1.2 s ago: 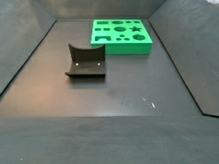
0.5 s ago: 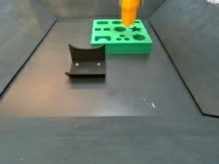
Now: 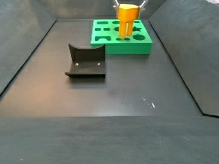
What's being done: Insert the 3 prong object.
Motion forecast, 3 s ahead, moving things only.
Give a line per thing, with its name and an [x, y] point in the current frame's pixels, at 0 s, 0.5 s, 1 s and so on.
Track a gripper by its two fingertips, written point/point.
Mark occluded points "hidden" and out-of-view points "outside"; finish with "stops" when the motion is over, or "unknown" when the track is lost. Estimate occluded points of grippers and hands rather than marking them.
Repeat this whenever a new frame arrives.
orange three-prong peg: [127, 19] [126, 21] [124, 22] [123, 22] [123, 23] [123, 28] [123, 34]
robot gripper: [117, 17]/[139, 18] [117, 19]/[137, 22] [116, 19]/[135, 24] [115, 19]/[133, 25] [116, 20]/[133, 26] [116, 26]/[133, 31] [116, 31]/[132, 37]

